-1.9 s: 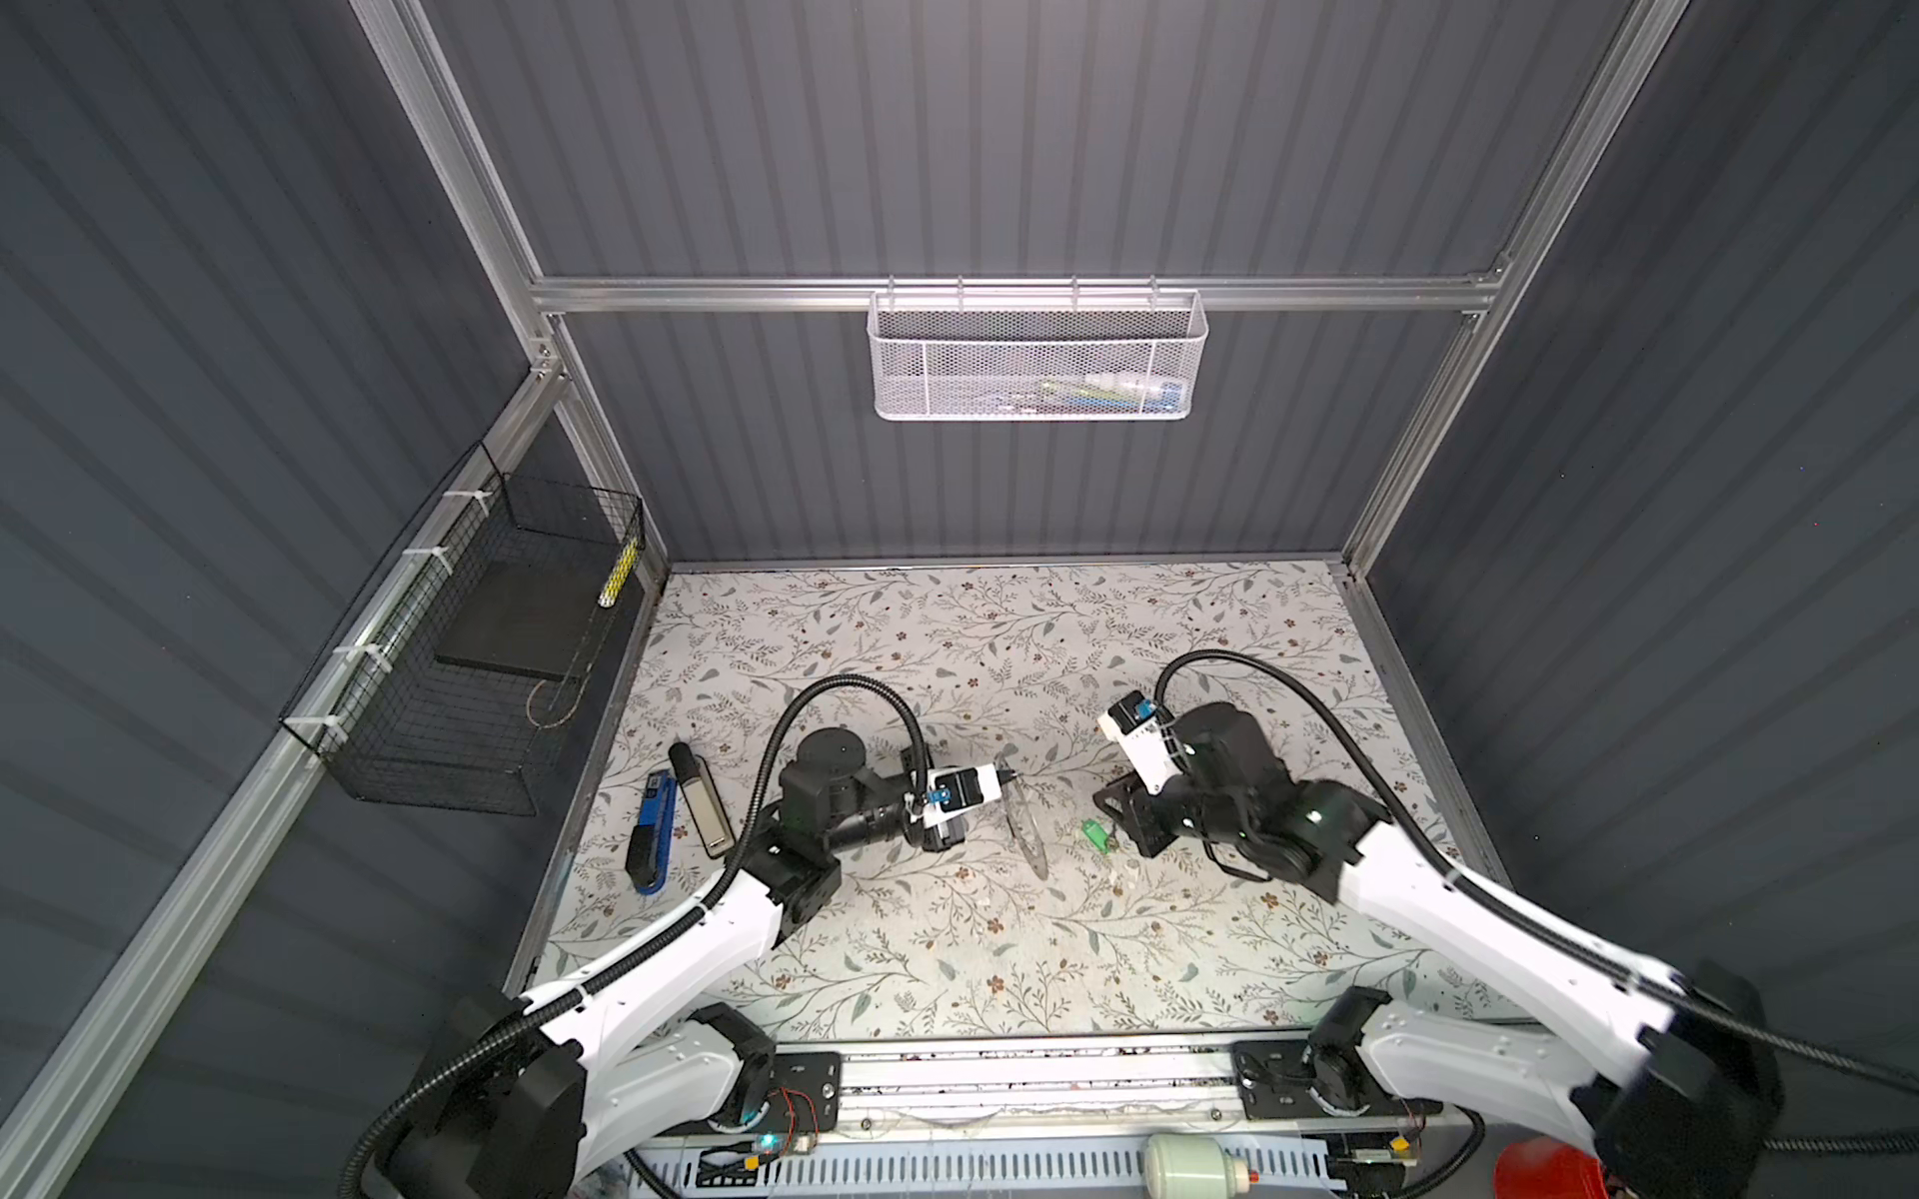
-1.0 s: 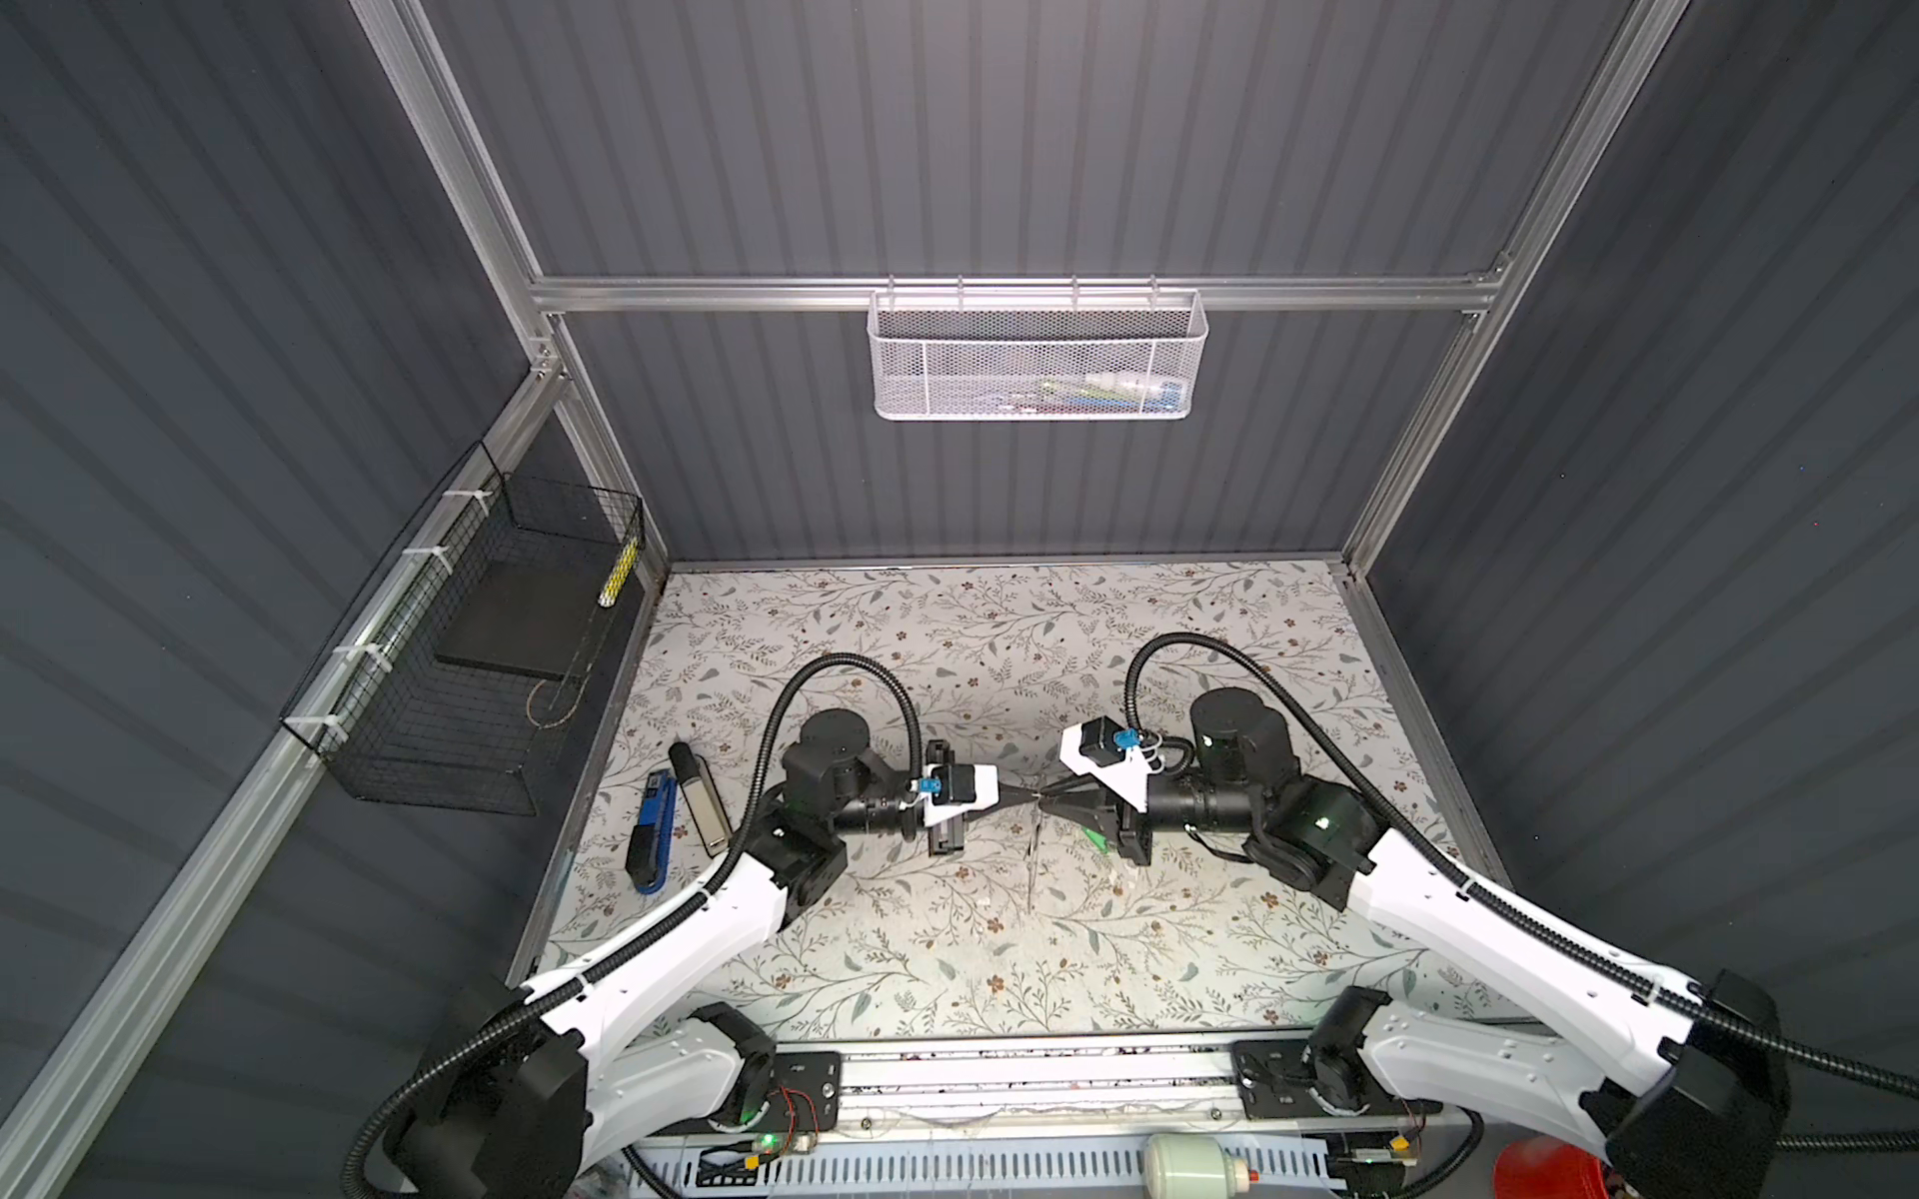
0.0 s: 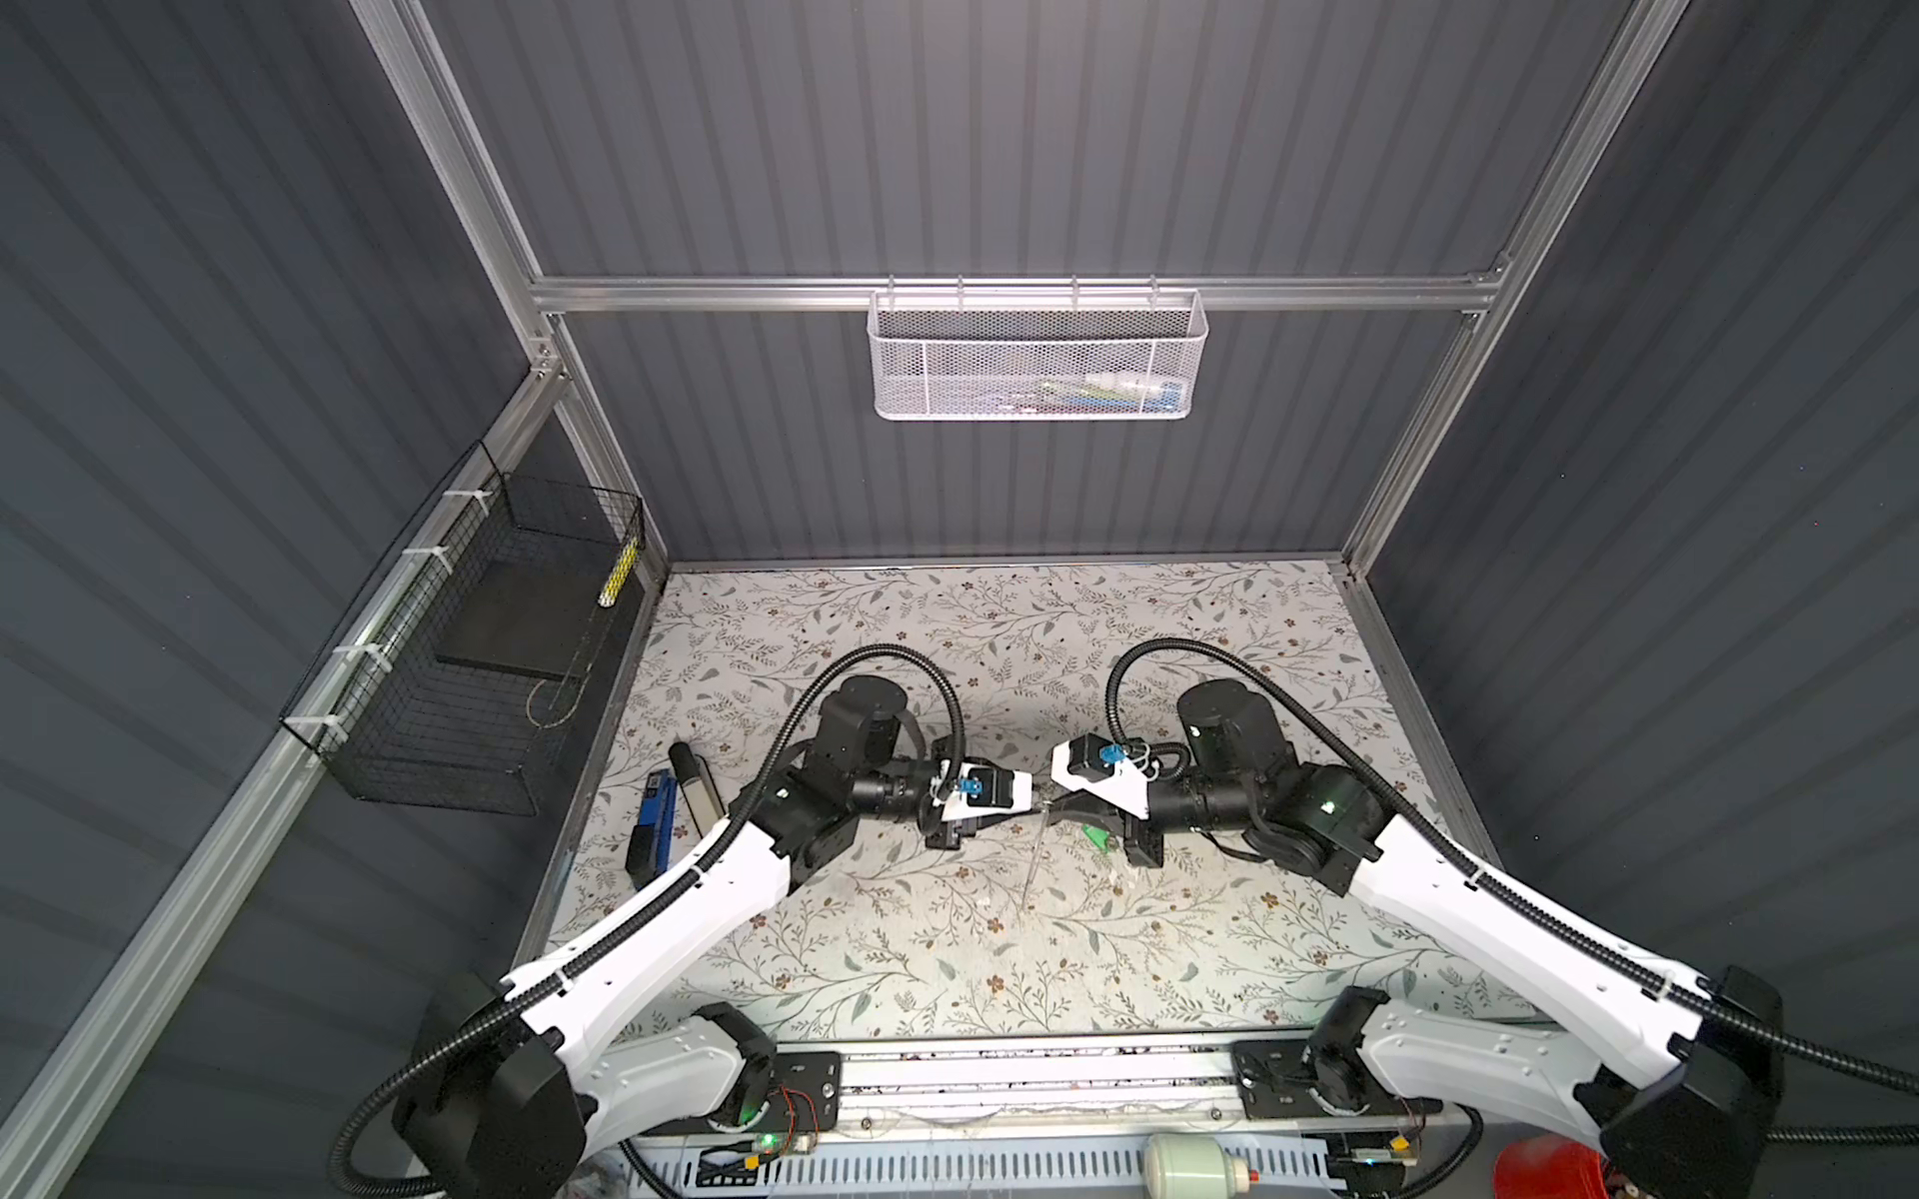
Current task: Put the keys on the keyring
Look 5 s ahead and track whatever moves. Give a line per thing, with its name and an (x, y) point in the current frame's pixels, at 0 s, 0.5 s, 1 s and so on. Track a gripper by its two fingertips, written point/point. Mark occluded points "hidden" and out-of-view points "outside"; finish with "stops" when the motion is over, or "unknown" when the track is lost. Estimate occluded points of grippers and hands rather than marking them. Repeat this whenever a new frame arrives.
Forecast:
robot's right gripper: (1052, 811)/(1052, 810) (1052, 812)/(1053, 811) (1053, 808)/(1053, 808) (1069, 829)/(1073, 800) (1085, 815)/(1103, 797) (1123, 854)/(1142, 850) (1095, 838)/(1117, 834) (1100, 850)/(1127, 844) (1111, 854)/(1136, 849) stops

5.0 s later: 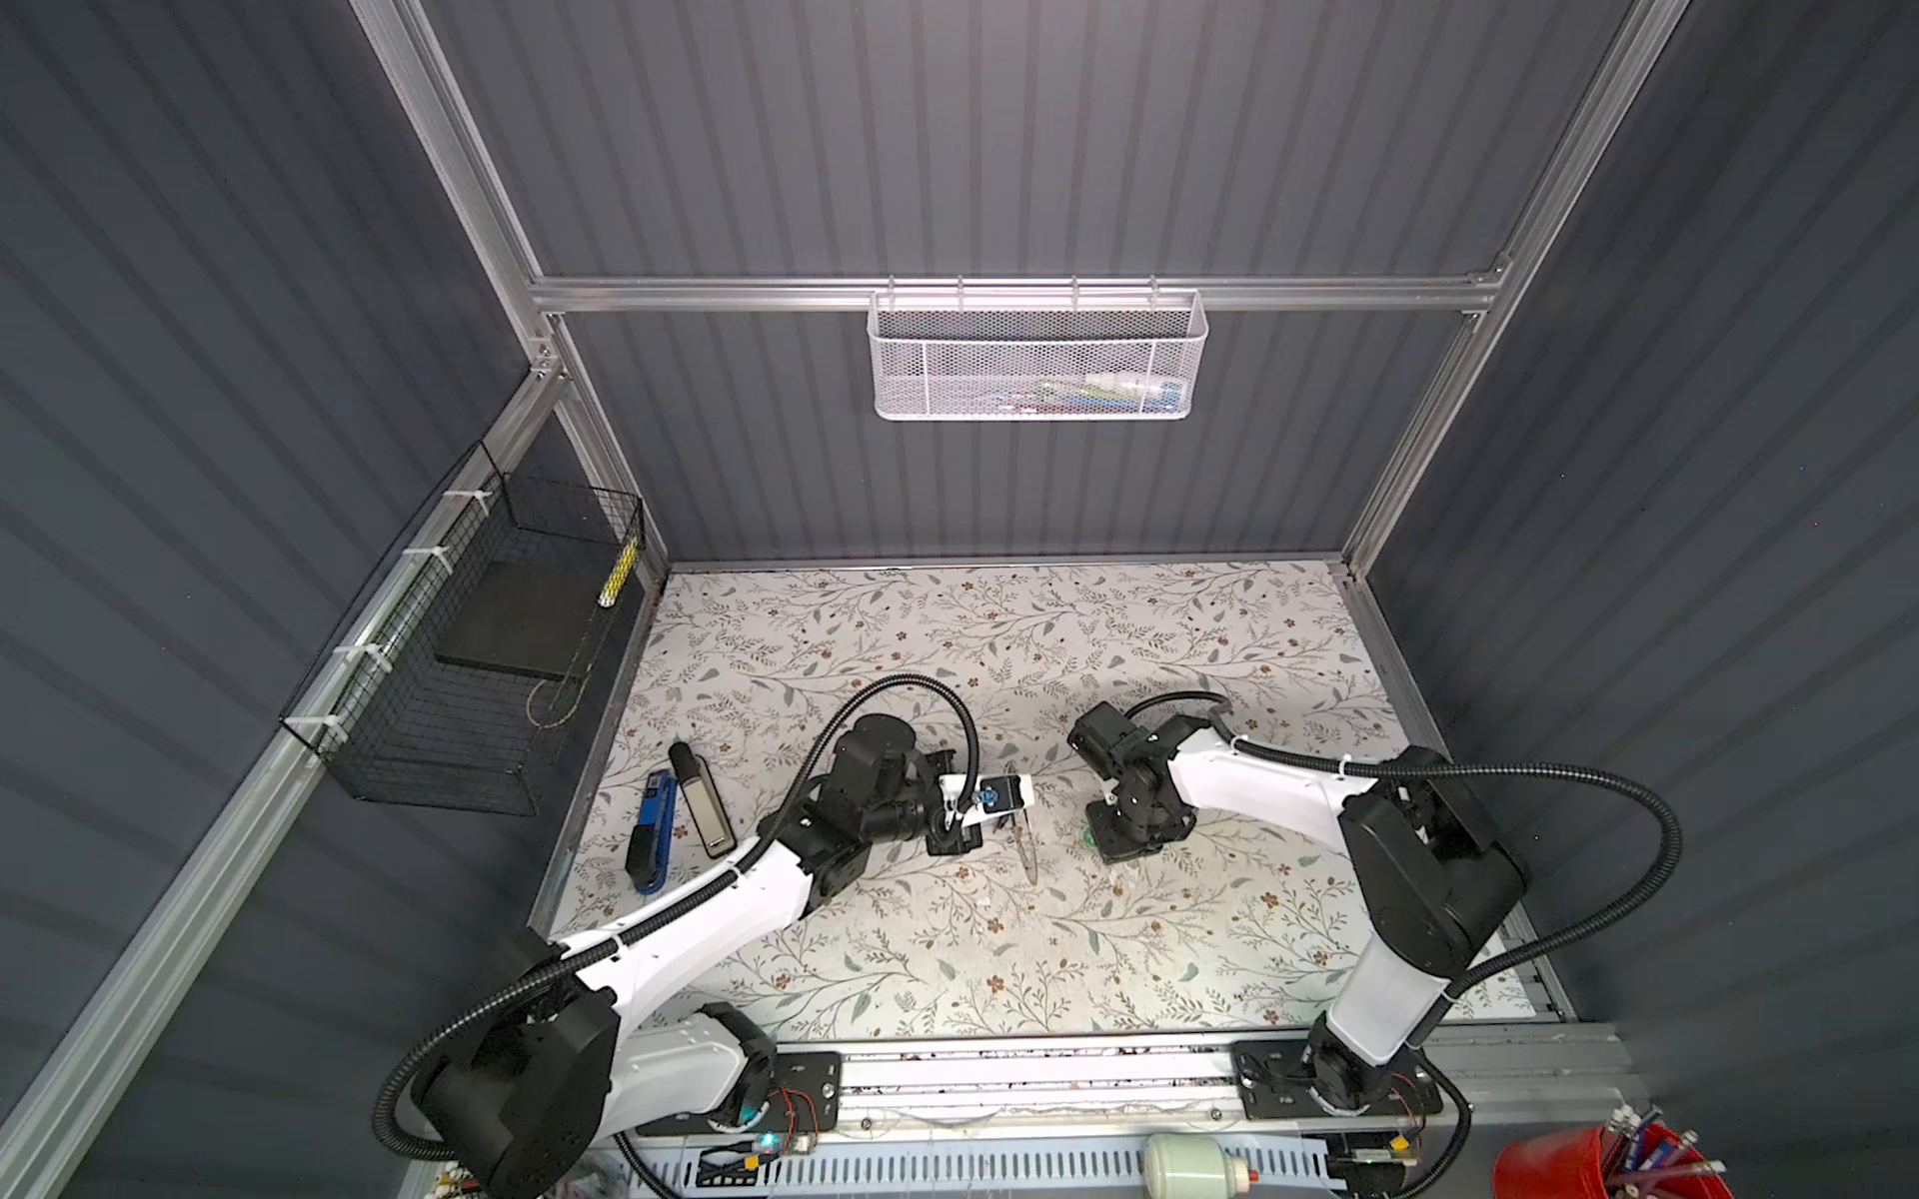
robot's left gripper: (1016, 791)/(1016, 792) (1015, 790)/(1015, 791) (1019, 775)/(1019, 775) (1030, 781)/(1030, 782) (1043, 785)/(1043, 786) stops
robot's right gripper: (1122, 849)/(1124, 849) (1117, 835)/(1118, 834) (1093, 824)/(1093, 823) (1069, 823)/(1069, 822) (1062, 794)/(1062, 794) (1062, 788)/(1062, 788) stops

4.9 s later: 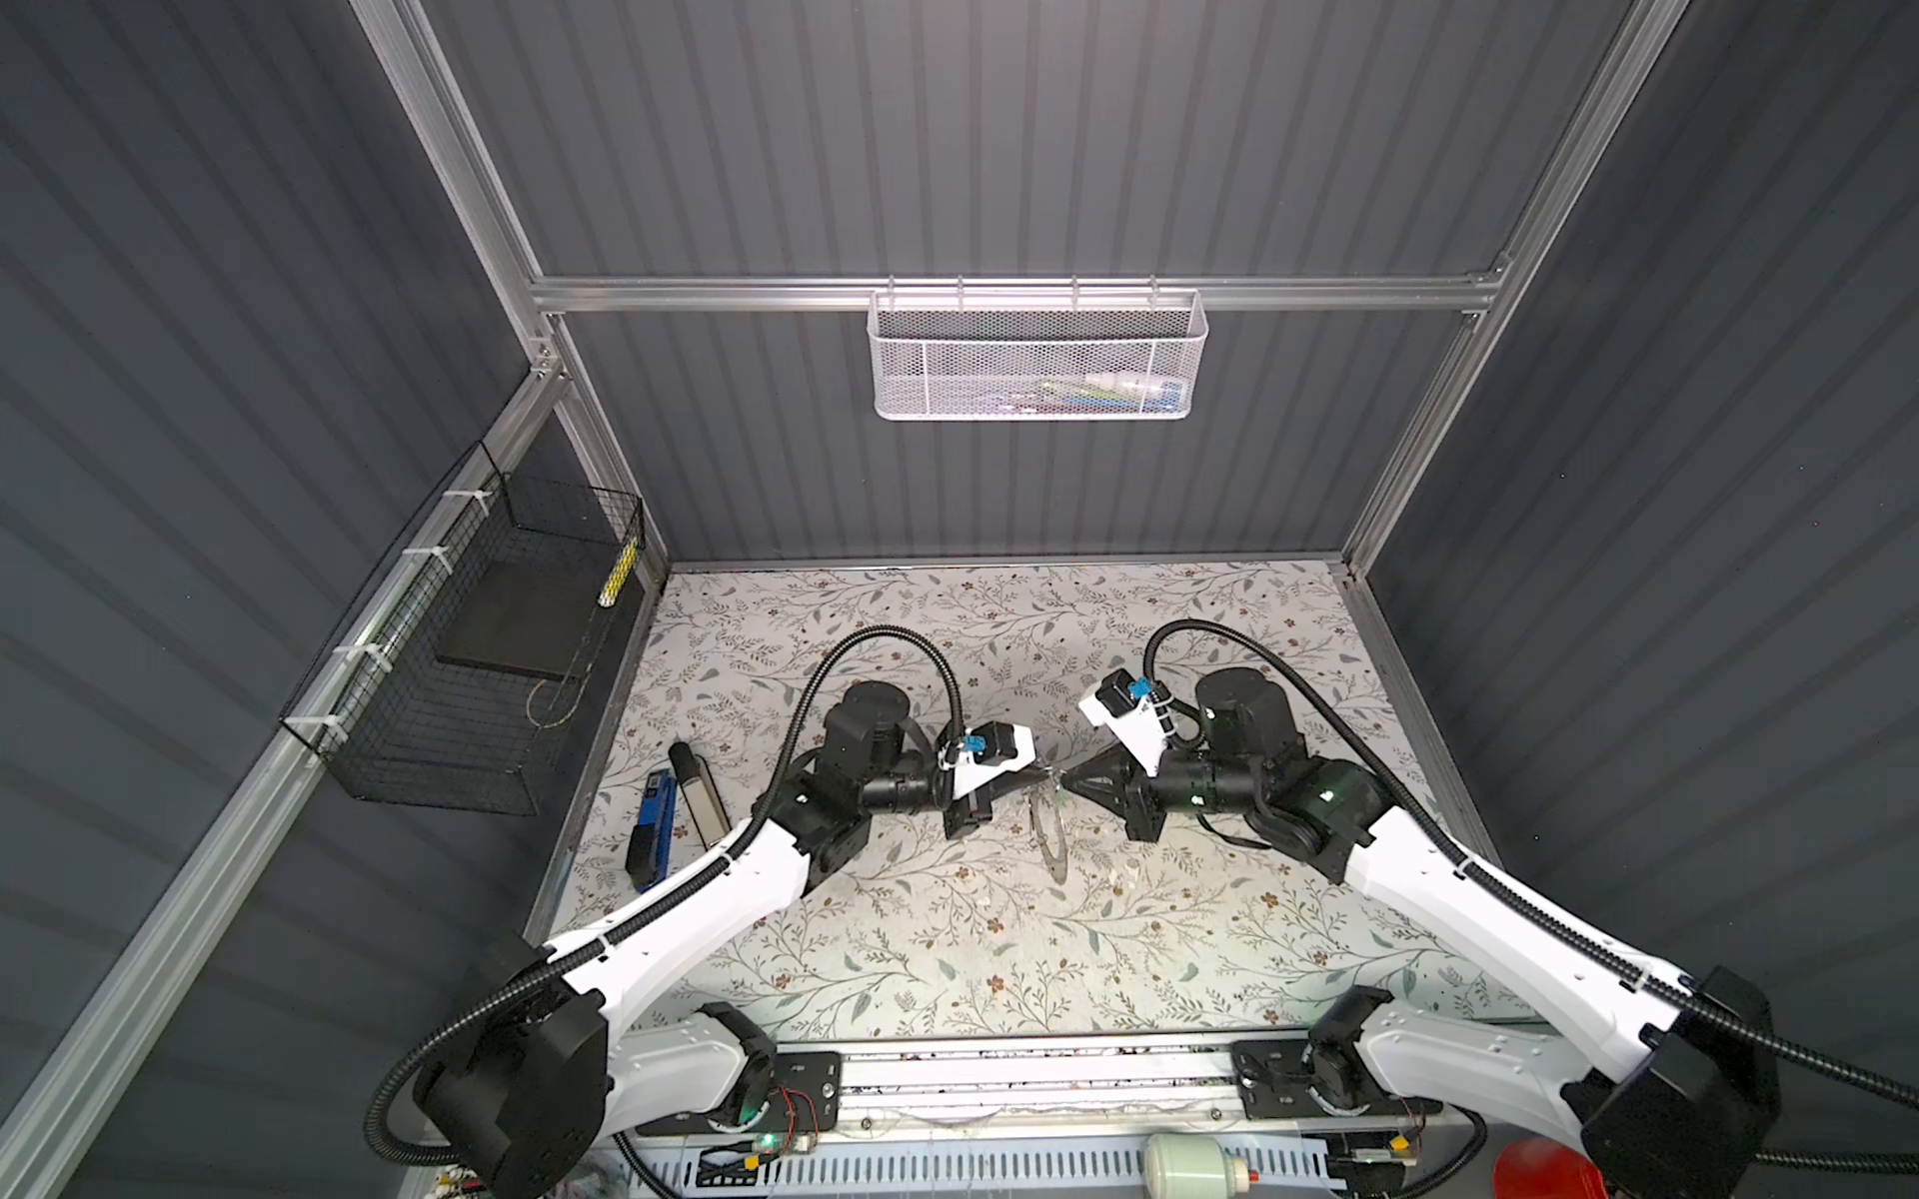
green-headed key: hidden (1070, 782) (1068, 794) (1068, 797) (1069, 796) (1069, 797) (1069, 806) (1083, 803) hidden (1088, 821) hidden
black-headed key: hidden hidden (1046, 797) hidden hidden hidden hidden hidden hidden (1079, 842) hidden
robot's left gripper: (1046, 775)/(1046, 776) (1063, 772)/(1063, 772) (1066, 771)/(1066, 771) (1068, 767)/(1068, 768) (1070, 767)/(1070, 768) (1071, 775)/(1071, 776) (1071, 760)/(1071, 780) (1081, 763)/(1079, 791) (1081, 772)/(1079, 790) (1083, 781)/(1083, 787) (1087, 769)/(1087, 770)
robot's right gripper: (1067, 780)/(1067, 780) (1076, 786)/(1080, 777) (1107, 792)/(1117, 763) (1097, 777)/(1103, 749) (1079, 772)/(1082, 753) (1077, 771)/(1077, 769) (1087, 778)/(1087, 777) (1085, 786)/(1085, 785) (1088, 792)/(1088, 792) (1089, 792)/(1089, 791) (1096, 794)/(1106, 768)

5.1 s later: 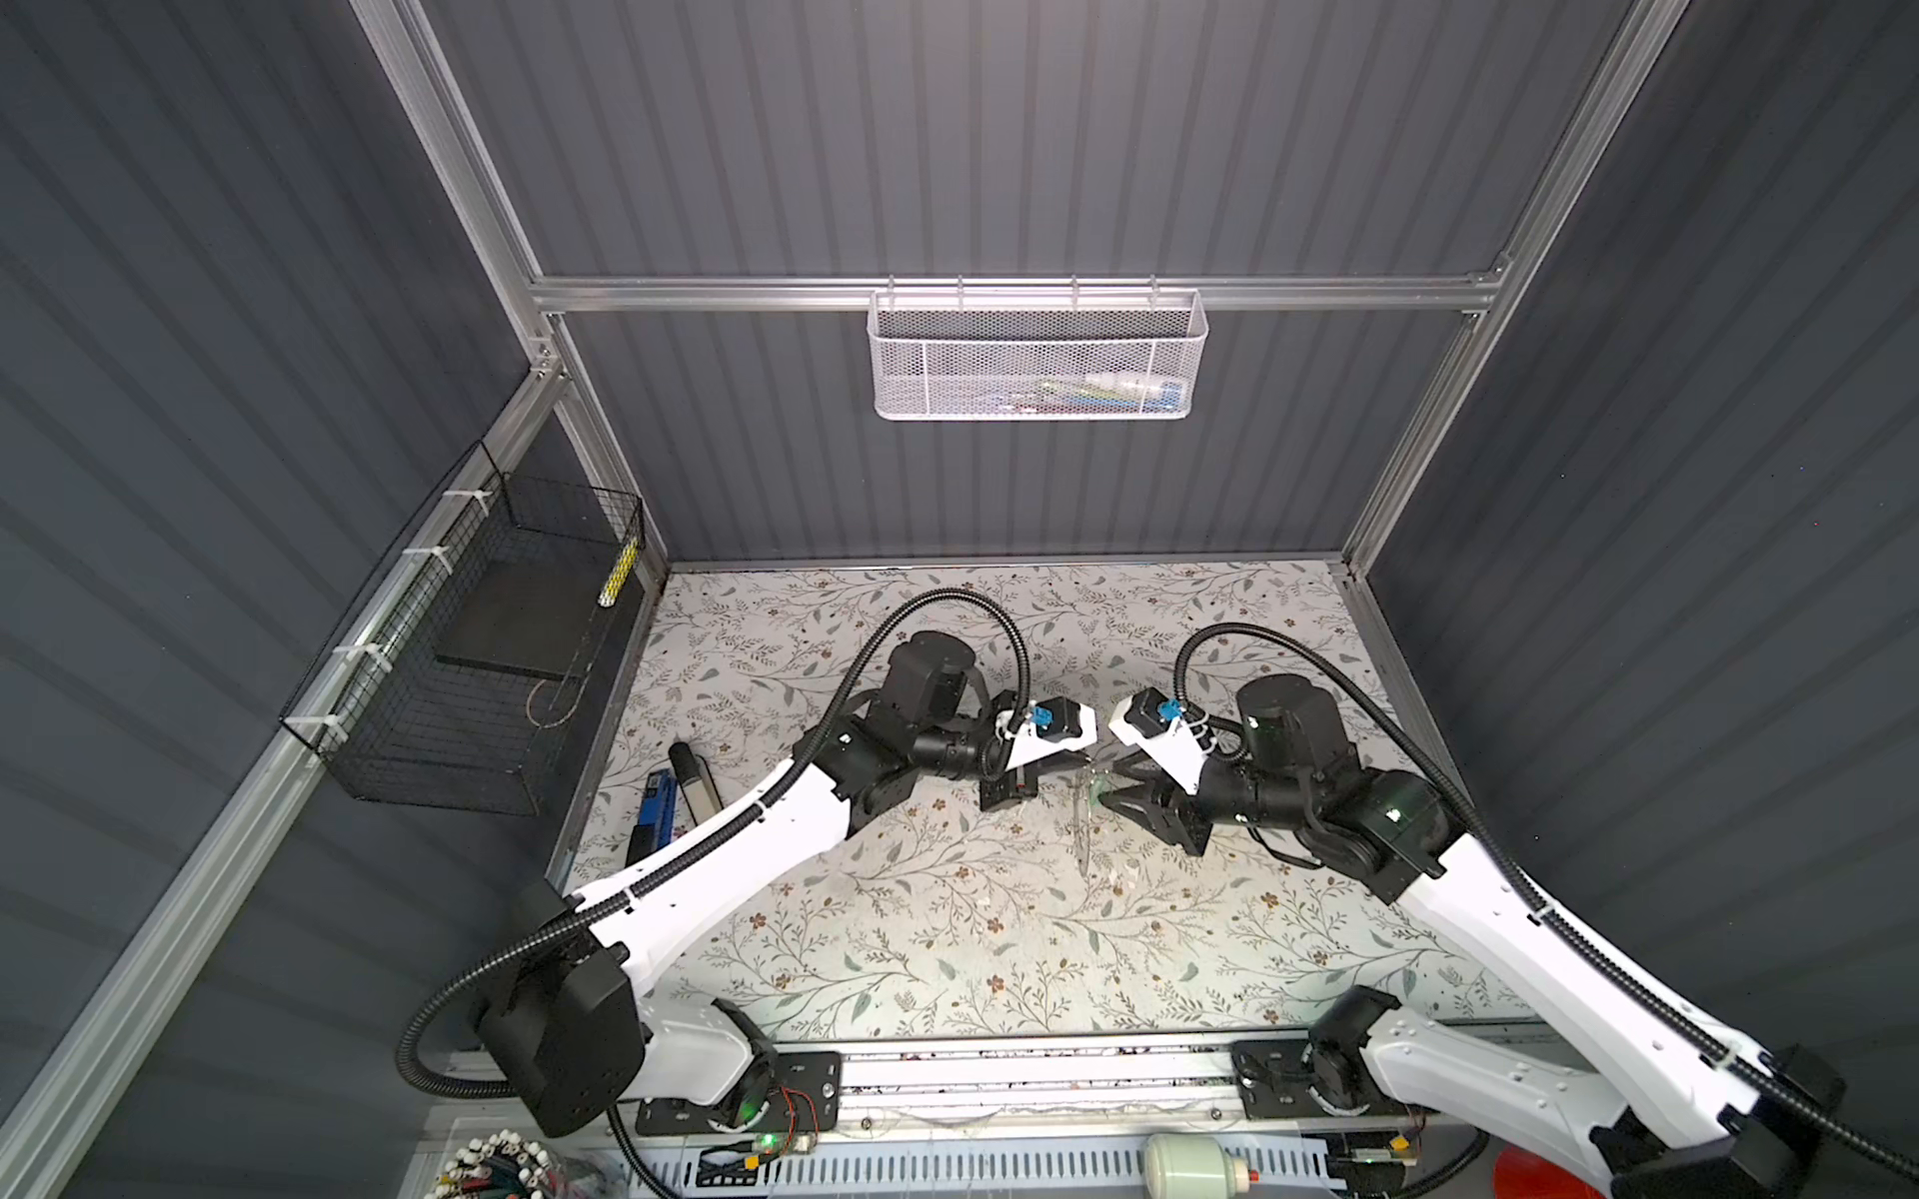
large flat metal keyring: (1083, 815) (1083, 800) (1078, 797) (1076, 793) (1066, 781) (1059, 768) (1064, 761) (1059, 761) (1062, 758) stops
green-headed key: (1094, 791) (1092, 771) (1094, 755) (1097, 755) (1092, 745) (1084, 730) (1082, 725) (1079, 723) (1070, 725) stops
robot's left gripper: (1084, 758)/(1084, 758) (1090, 734)/(1090, 735) (1092, 736)/(1092, 737) (1089, 730)/(1089, 730) (1081, 718)/(1081, 718) (1072, 704)/(1072, 705) (1074, 705)/(1074, 705) (1069, 704)/(1070, 704) (1067, 701)/(1067, 701) stops
robot's right gripper: (1103, 798)/(1116, 769) (1097, 767)/(1113, 742) (1088, 764)/(1097, 747) (1099, 760)/(1100, 758) (1099, 765)/(1104, 746) (1110, 708)/(1120, 700) (1084, 691)/(1093, 689) (1085, 699)/(1094, 698) (1083, 703)/(1087, 703) stops

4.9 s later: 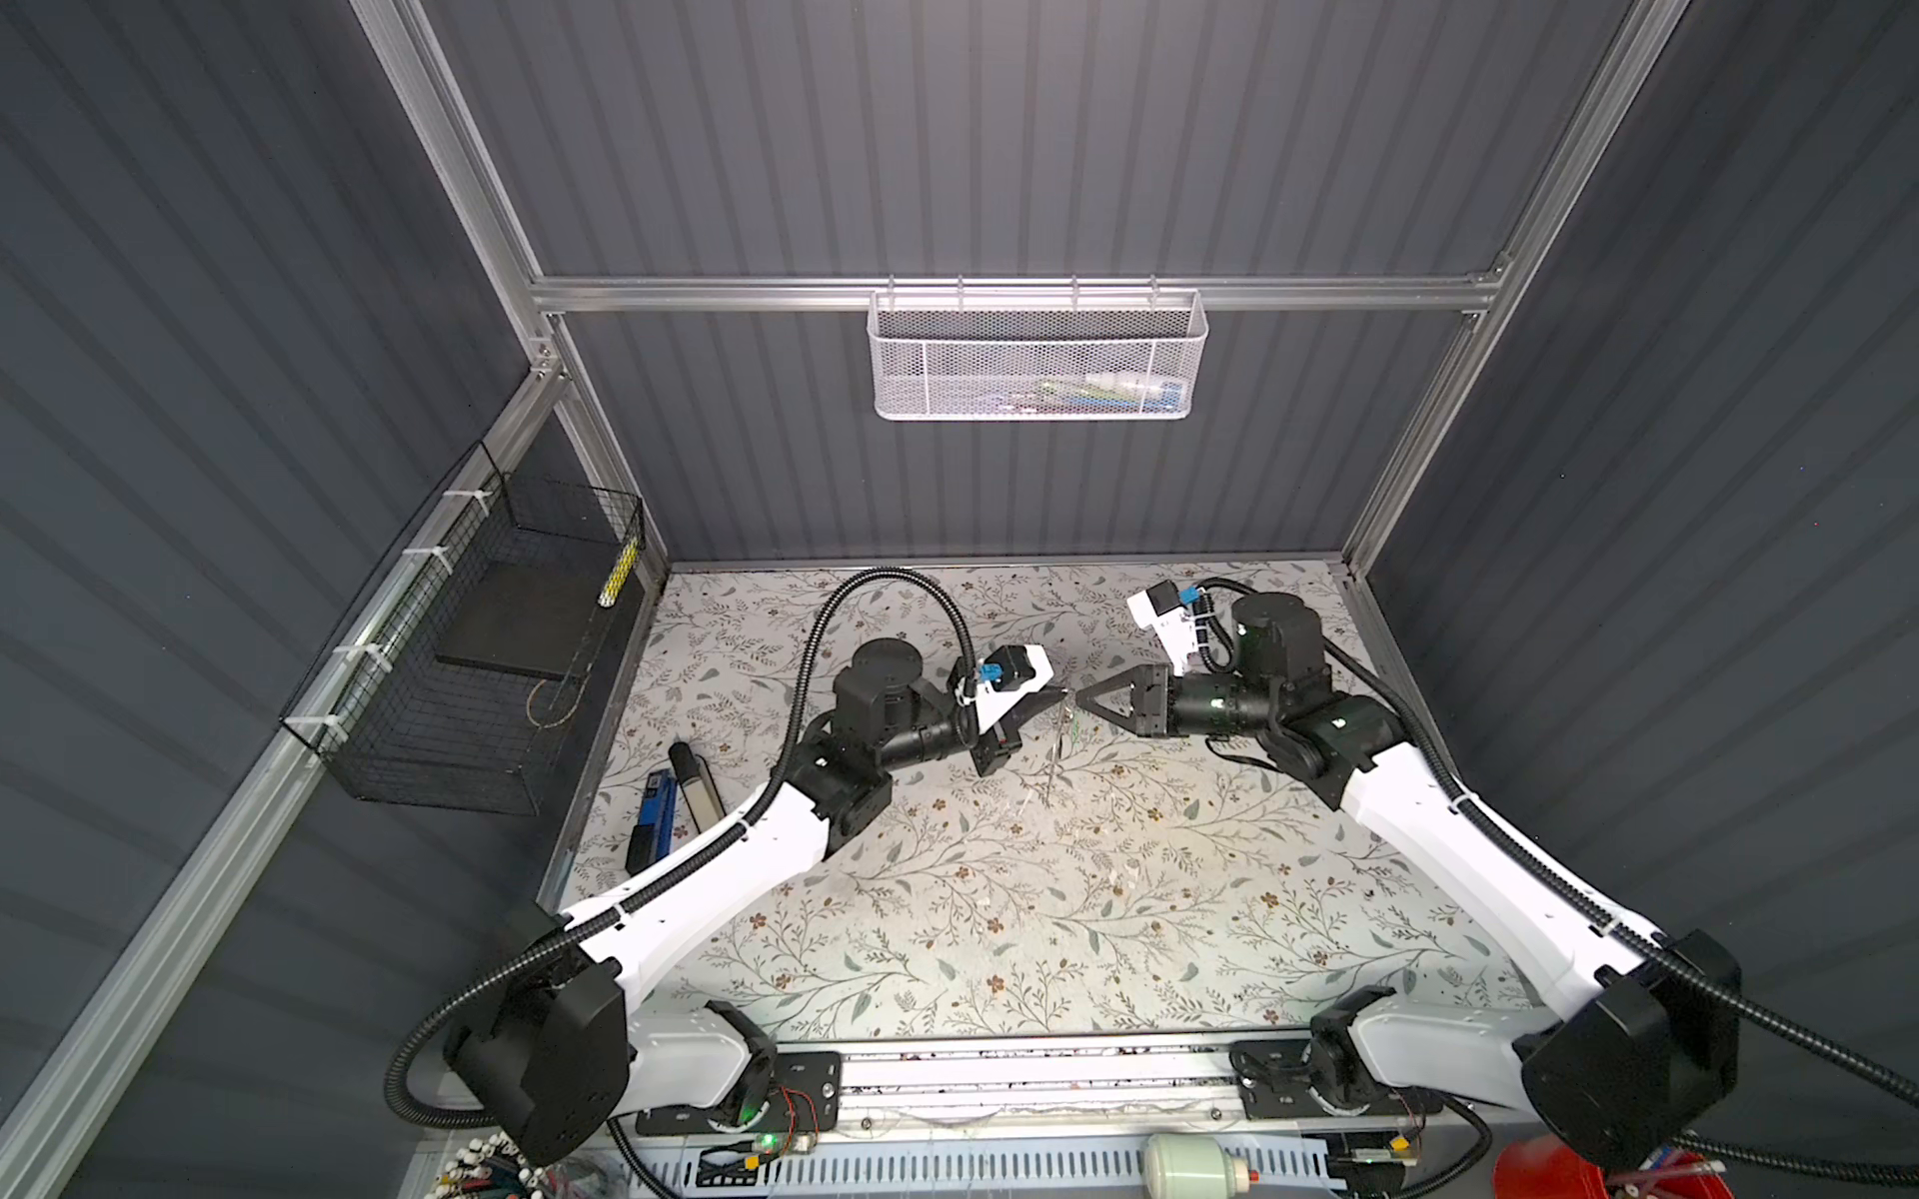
large flat metal keyring: (1055, 749) (1053, 730) (1046, 713) (1072, 727) (1096, 736) (1097, 739) (1088, 740) (1076, 740) (1085, 762) (1093, 775) (1096, 778)
green-headed key: (1061, 722) (1066, 703) (1079, 698) (1078, 698) (1105, 713) (1104, 715) (1095, 715) (1097, 718) (1107, 741) (1113, 754) (1115, 757)
black-headed key: hidden hidden hidden hidden hidden hidden hidden hidden (1136, 746) (1125, 758) (1105, 778)
robot's left gripper: (1063, 693)/(1064, 693) (1066, 674)/(1066, 674) (1072, 652)/(1072, 653) (1077, 666)/(1077, 667) (1089, 673)/(1089, 674) (1090, 677)/(1090, 677) (1090, 675)/(1090, 675) (1085, 659)/(1092, 696) (1107, 688)/(1106, 716) (1101, 694)/(1099, 719) (1111, 705)/(1110, 725)
robot's right gripper: (1078, 699)/(1078, 699) (1071, 686)/(1072, 686) (1068, 668)/(1069, 668) (1134, 700)/(1147, 685) (1115, 705)/(1122, 691) (1104, 687)/(1110, 674) (1091, 687)/(1092, 684) (1104, 699)/(1104, 699) (1114, 713)/(1114, 712) (1120, 735)/(1120, 735) (1119, 736)/(1119, 736)

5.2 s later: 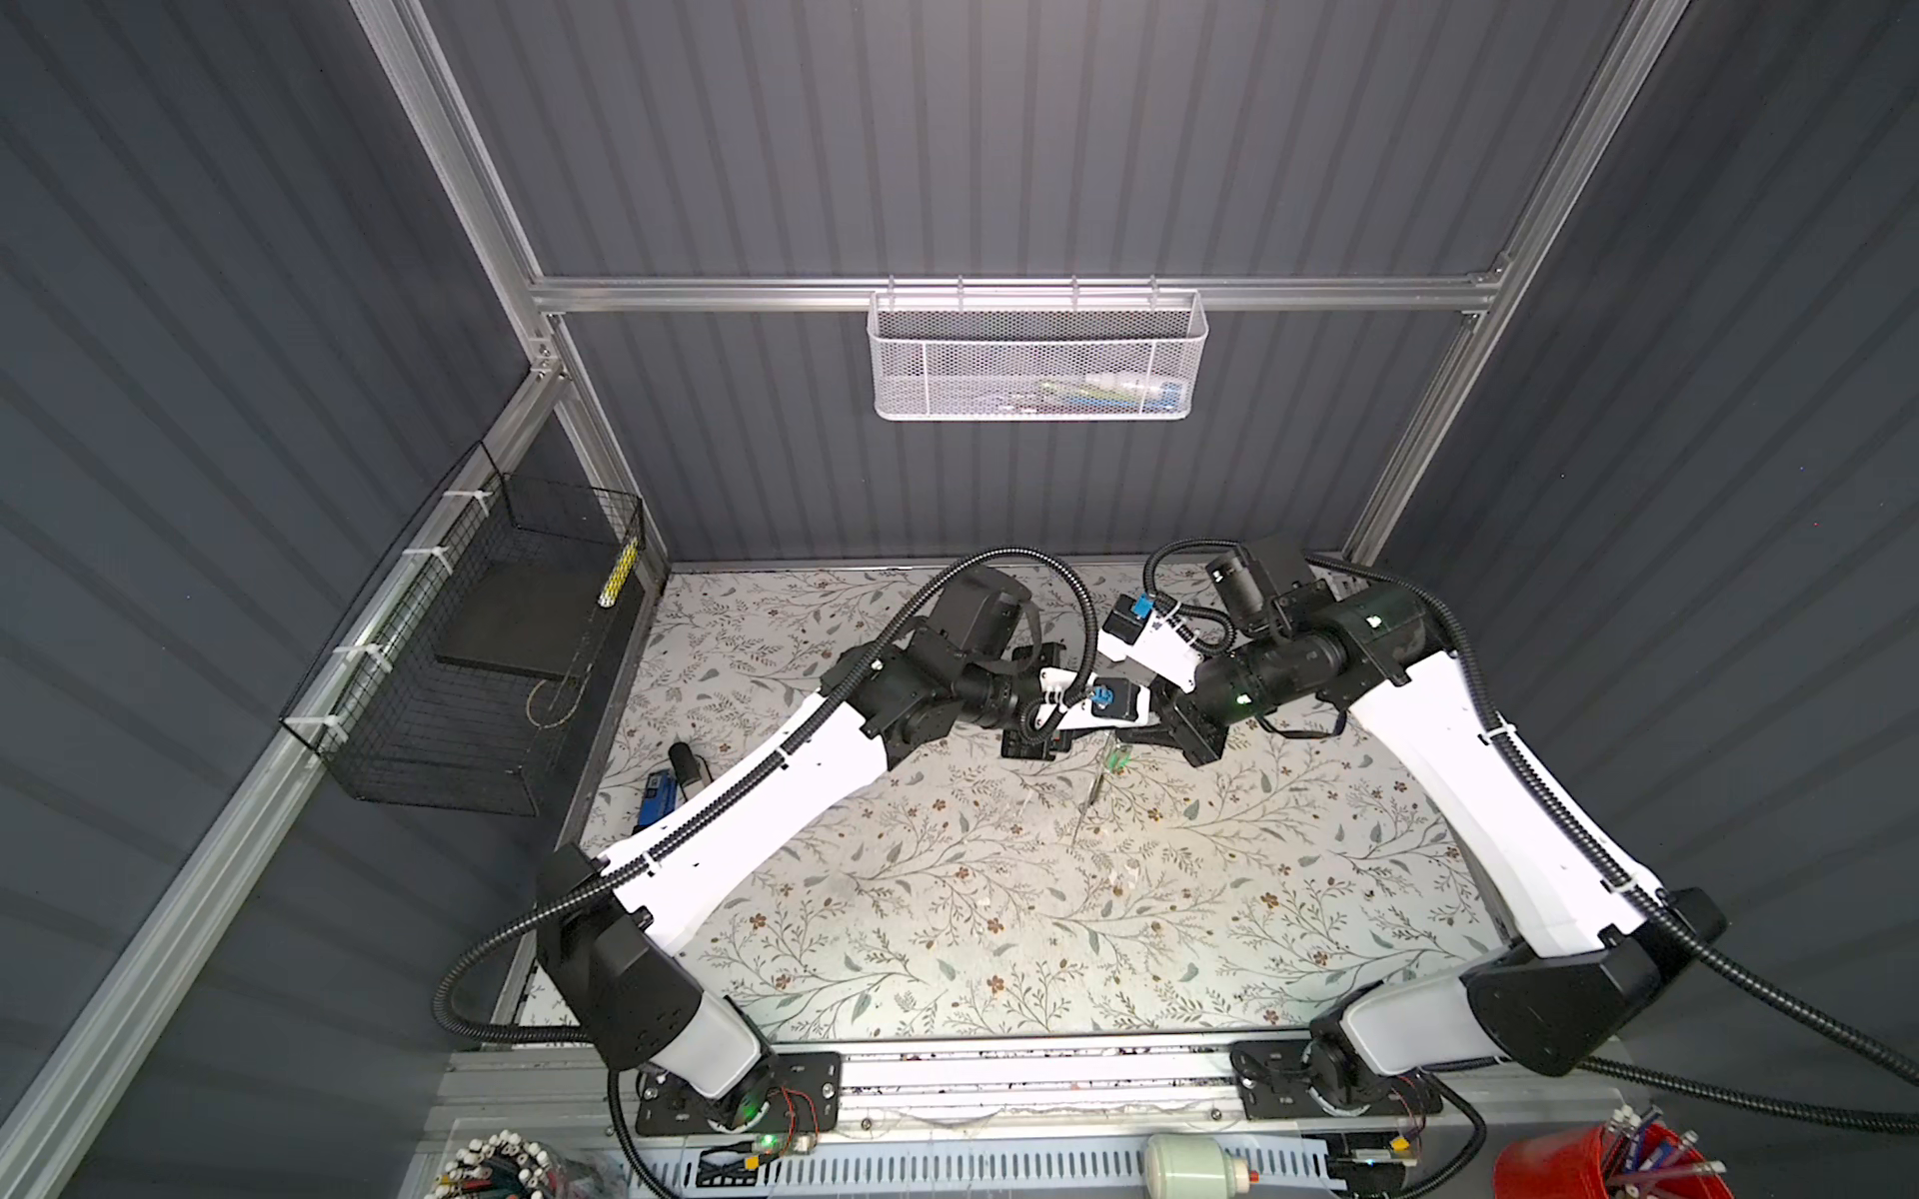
large flat metal keyring: (1097, 779) (1083, 770) (1112, 728) (1116, 746) (1112, 737) (1112, 725) (1107, 720) (1101, 714) (1070, 685) (1079, 709) (1037, 715)
green-headed key: (1116, 758) (1121, 758) (1116, 695) (1124, 695) (1124, 686) (1127, 680) (1117, 682) (1107, 683) hidden (1127, 674) (1058, 679)
black-headed key: (1097, 785) (1121, 767) hidden (1100, 758) (1068, 728) hidden hidden hidden hidden (1100, 740) hidden
robot's left gripper: (1112, 711)/(1111, 725) (1119, 717)/(1119, 718) (1106, 675)/(1106, 676) (1113, 680)/(1113, 680) (1114, 683)/(1114, 683) (1116, 674)/(1117, 675) (1113, 663)/(1113, 664) (1103, 644)/(1103, 644) (1105, 629)/(1105, 629) (1100, 655)/(1100, 656) (970, 616)/(1011, 661)
robot's right gripper: (1118, 736)/(1119, 736) (1126, 731)/(1127, 729) (1152, 739)/(1169, 710) (1127, 698)/(1147, 666) (1127, 693)/(1145, 668) (1118, 688)/(1122, 682) (1114, 680)/(1114, 678) (1102, 674)/(1103, 672) (1093, 664)/(1094, 662) (1122, 664)/(1124, 663) (1078, 675)/(1079, 673)

